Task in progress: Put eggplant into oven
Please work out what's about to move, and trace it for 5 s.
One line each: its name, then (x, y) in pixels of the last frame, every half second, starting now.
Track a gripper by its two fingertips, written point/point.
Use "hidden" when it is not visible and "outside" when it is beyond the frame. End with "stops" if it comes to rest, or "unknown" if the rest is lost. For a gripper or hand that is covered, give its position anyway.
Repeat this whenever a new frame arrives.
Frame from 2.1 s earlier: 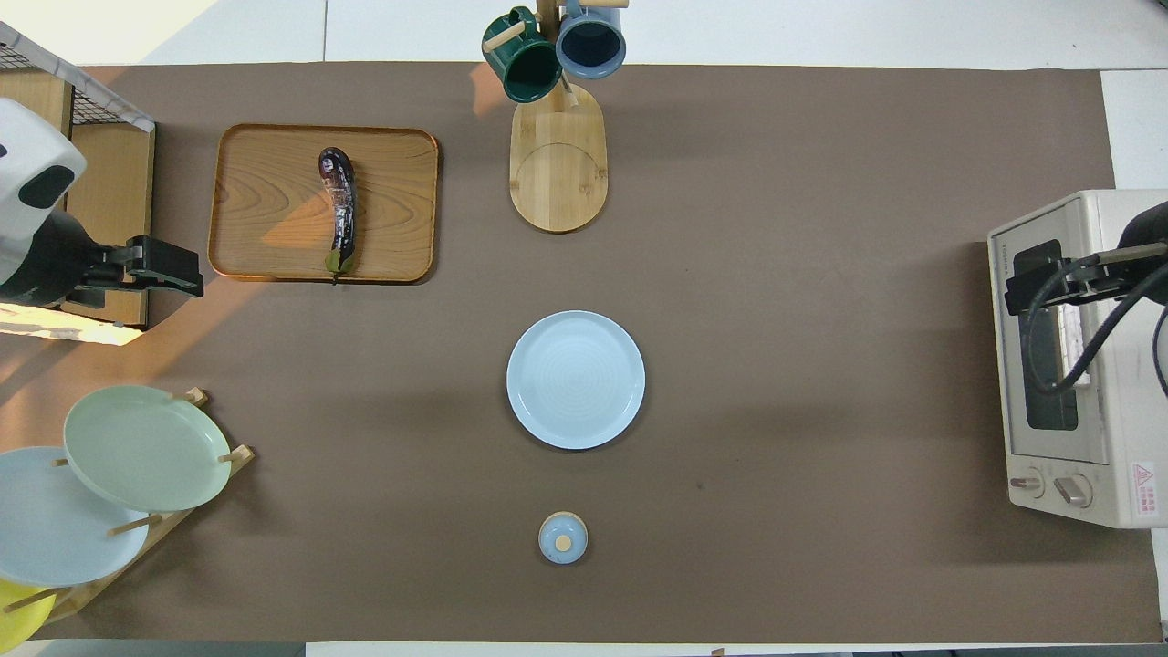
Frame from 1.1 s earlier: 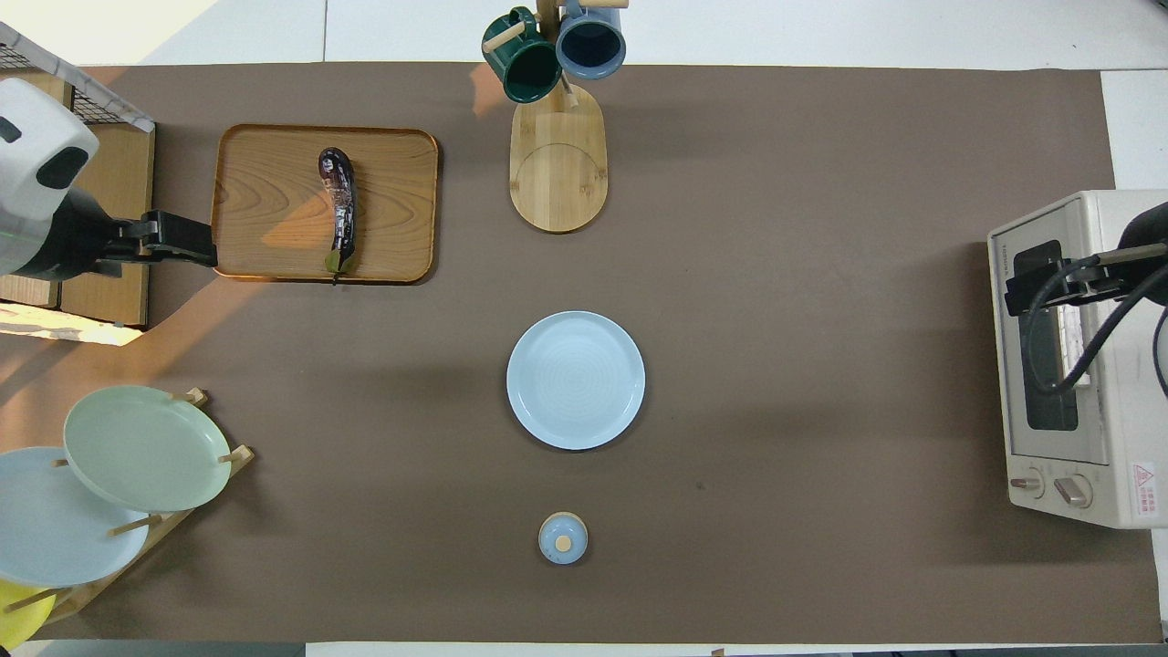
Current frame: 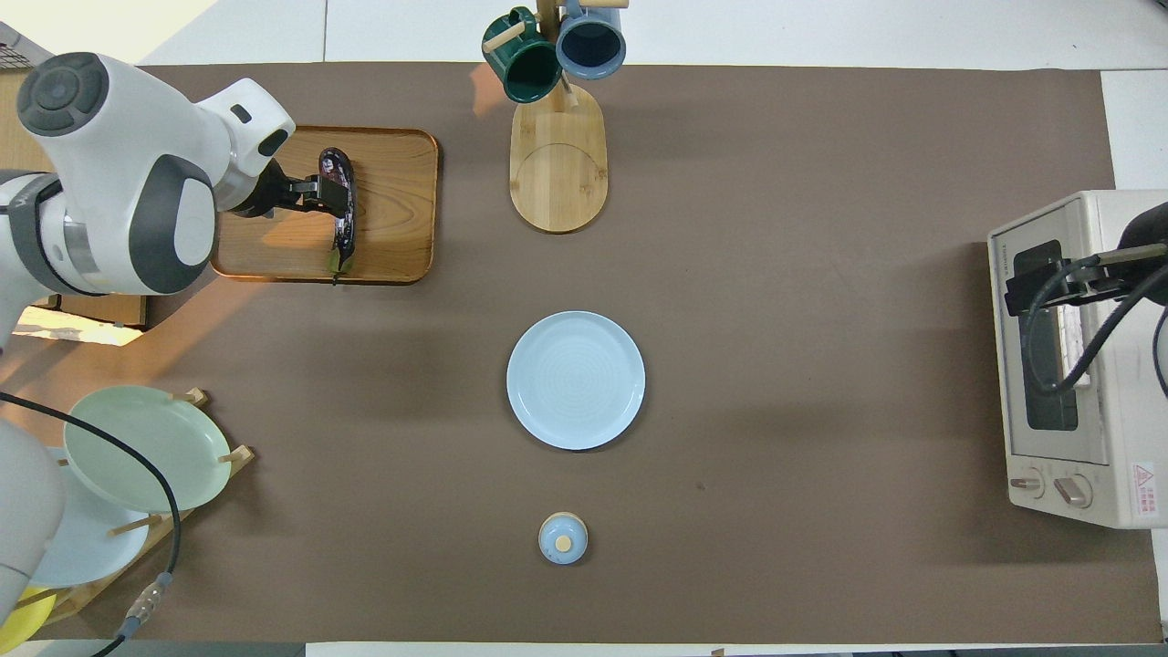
dark purple eggplant: (339, 212) (339, 212) (339, 212) (338, 200) (368, 225) (487, 305) (558, 369) (571, 381) stops
oven door with glass window: (1048, 334) (1048, 334) (1048, 334) (1048, 334) (1048, 334) (1048, 334) (1048, 334) (1048, 334) (1048, 334) (1015, 334) (975, 336)
robot's left gripper: (337, 206)/(271, 207) (364, 222)/(305, 218) (361, 235)/(322, 231) (347, 225)/(330, 223) (354, 241)/(334, 241) (512, 321)/(491, 321) (586, 402)/(567, 401) (586, 401)/(567, 400) (598, 397)/(534, 396) (430, 294)/(358, 295) (298, 273)/(216, 268)
robot's right gripper: (1117, 288)/(1018, 302) (1117, 288)/(1018, 302) (1117, 288)/(1018, 302) (1117, 288)/(1018, 302) (1124, 293)/(1032, 305) (1078, 298)/(1069, 299) (1084, 300)/(1083, 300) (1072, 297)/(1072, 297) (1061, 306)/(1060, 306) (997, 309)/(996, 309) (924, 311)/(923, 311)

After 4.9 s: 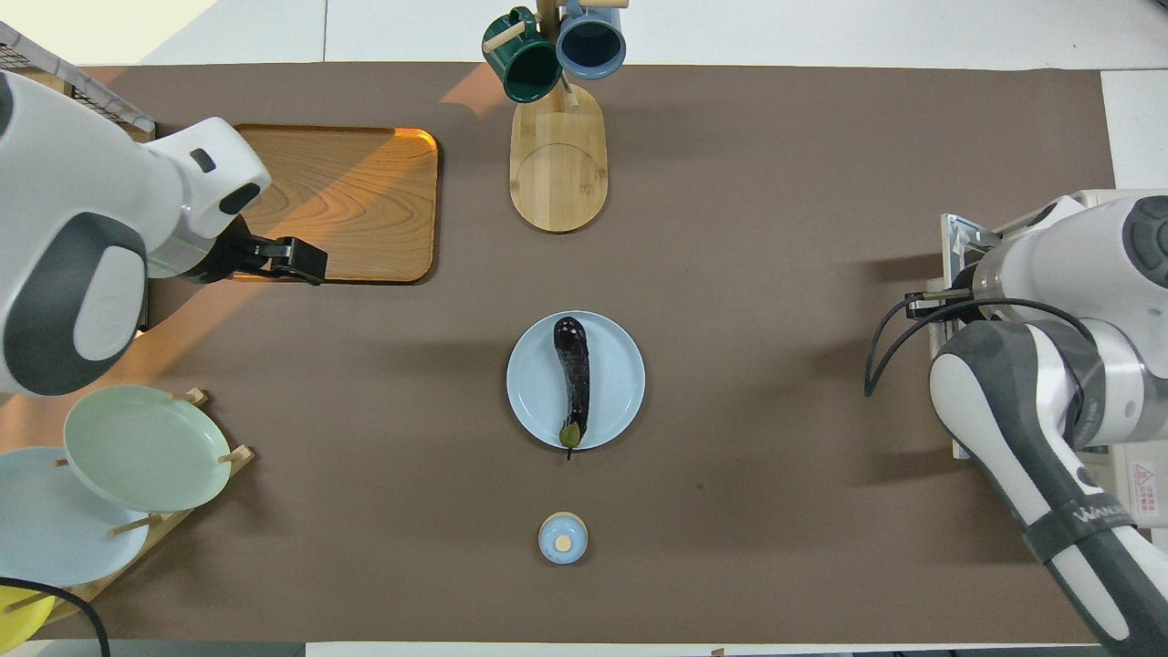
dark purple eggplant: (571, 381) (571, 381) (571, 381) (571, 381) hidden hidden hidden (571, 381) (579, 386) (620, 360) hidden
light blue plate: (575, 380) (575, 380) (575, 380) (575, 380) (575, 380) (575, 380) (575, 380) (575, 380) (581, 384) (609, 361) hidden
oven door with glass window: (978, 336) (956, 339) (947, 343) stops
robot's left gripper: (315, 271)/(235, 267) (241, 303)/(152, 299) (229, 323)/(136, 320) (207, 300)/(113, 300) (191, 286)/(97, 288) (180, 286)/(86, 290) (180, 298)/(86, 301) (180, 299)/(86, 302) (175, 302)/(81, 306) (158, 301)/(64, 307) (158, 301)/(64, 307)
robot's right gripper: (932, 313)/(932, 313) (890, 314)/(889, 314) (872, 318)/(872, 318) (853, 308)/(852, 308) (772, 303)/(722, 307) (603, 337)/(533, 337) (530, 364)/(469, 364) (528, 381)/(495, 381) (518, 390)/(515, 390) (539, 374)/(538, 375) (669, 311)/(667, 312)

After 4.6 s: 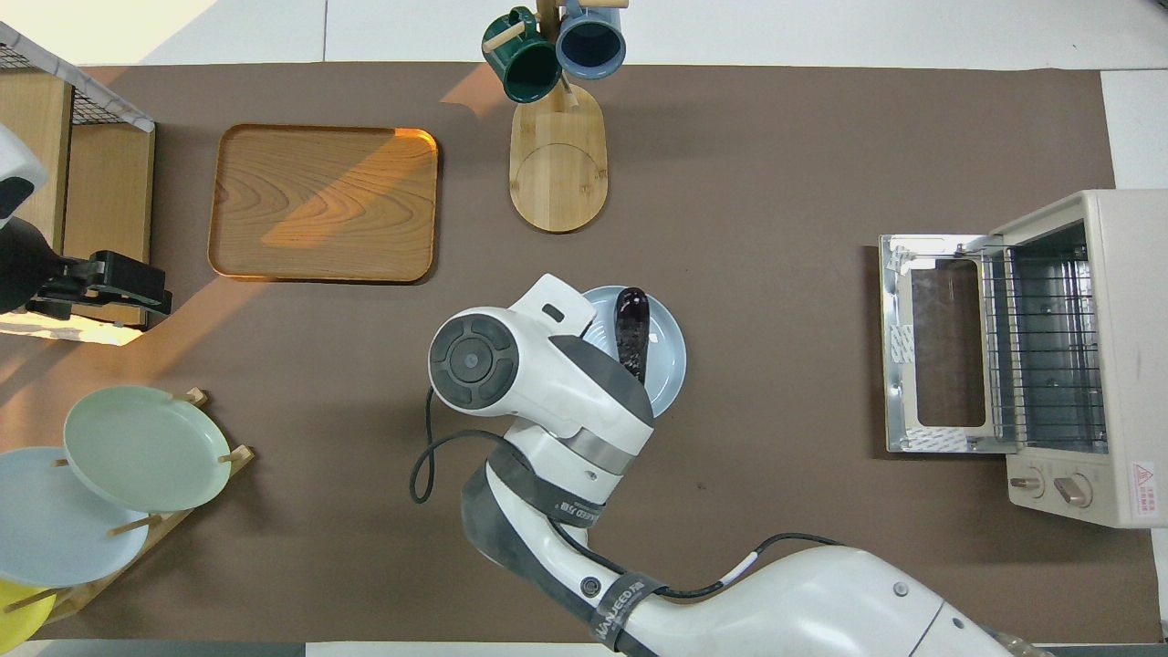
dark purple eggplant: (630, 354) hidden hidden hidden hidden hidden hidden (1042, 343) stops
light blue plate: (615, 356) hidden hidden hidden hidden hidden (1037, 336) stops
robot's right gripper: (555, 362)/(553, 362) (701, 306)/(699, 307) (830, 314)/(828, 315) (898, 314)/(896, 315) (944, 323)/(942, 324) (995, 351)/(993, 352) (1005, 348)/(969, 361) (850, 332)/(849, 332) (852, 338)/(851, 339) (865, 342)/(865, 342) (875, 341)/(874, 341)

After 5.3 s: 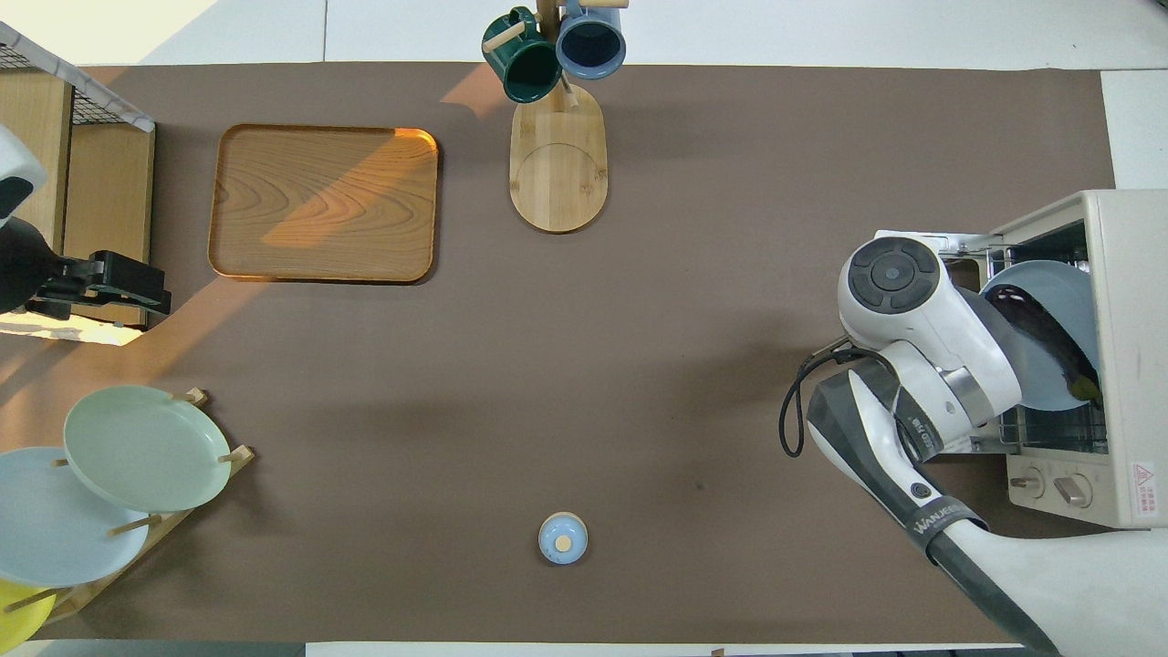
light blue plate: (1042, 336) hidden hidden (1084, 336) stops
oven door with glass window: (945, 341) hidden (1048, 334) stops
robot's right gripper: (881, 340)/(880, 341) (958, 325)/(958, 325) (1067, 332)/(1066, 332) (1104, 311)/(1050, 326) (1111, 300)/(1016, 324) (1096, 310)/(998, 336) (1120, 310)/(1020, 330) (1108, 309)/(1010, 329) (1104, 311)/(1005, 329) (1109, 305)/(1010, 322) (1115, 304)/(1015, 320)

